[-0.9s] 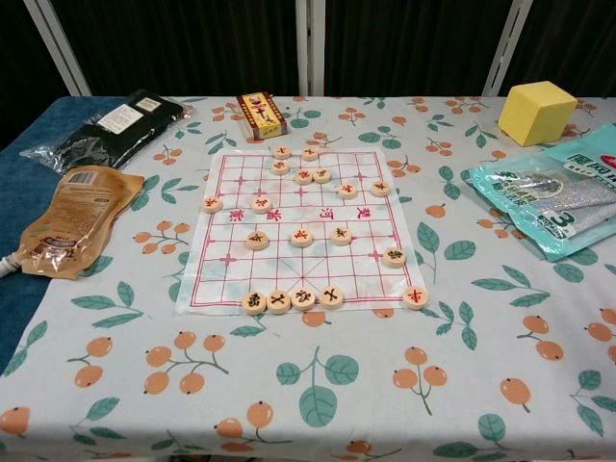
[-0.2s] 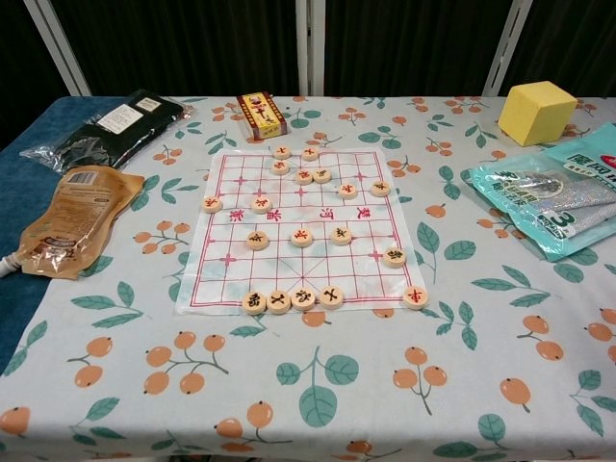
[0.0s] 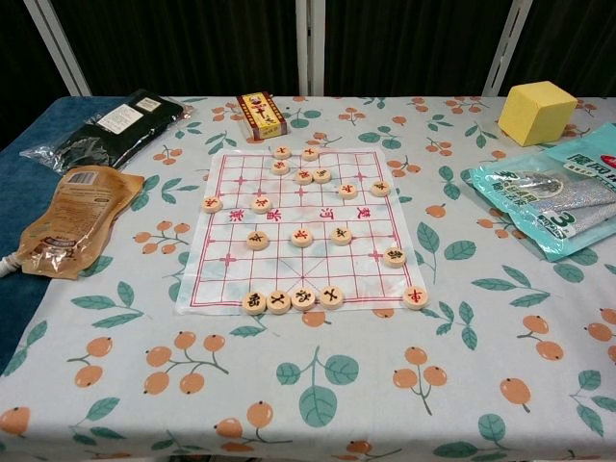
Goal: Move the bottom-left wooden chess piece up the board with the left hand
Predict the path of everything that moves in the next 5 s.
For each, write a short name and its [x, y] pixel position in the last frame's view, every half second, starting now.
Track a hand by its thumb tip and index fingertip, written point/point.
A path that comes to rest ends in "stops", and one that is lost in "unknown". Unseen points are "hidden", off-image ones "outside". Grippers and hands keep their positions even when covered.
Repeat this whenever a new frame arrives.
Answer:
round wooden chess piece with black character: [254, 302] [254, 302] [254, 302] [254, 302] [254, 302] [254, 302] [254, 302] [220, 274] [196, 257] [195, 254] [207, 258]
left robot hand: outside [64, 322]/[118, 207] [177, 351]/[222, 260] [220, 334]/[251, 268] [247, 323]/[269, 275] [251, 317]/[270, 283] [251, 314]/[265, 291] [217, 287]/[228, 264] [194, 270]/[205, 247] [194, 265]/[203, 244] [206, 269]/[216, 249]

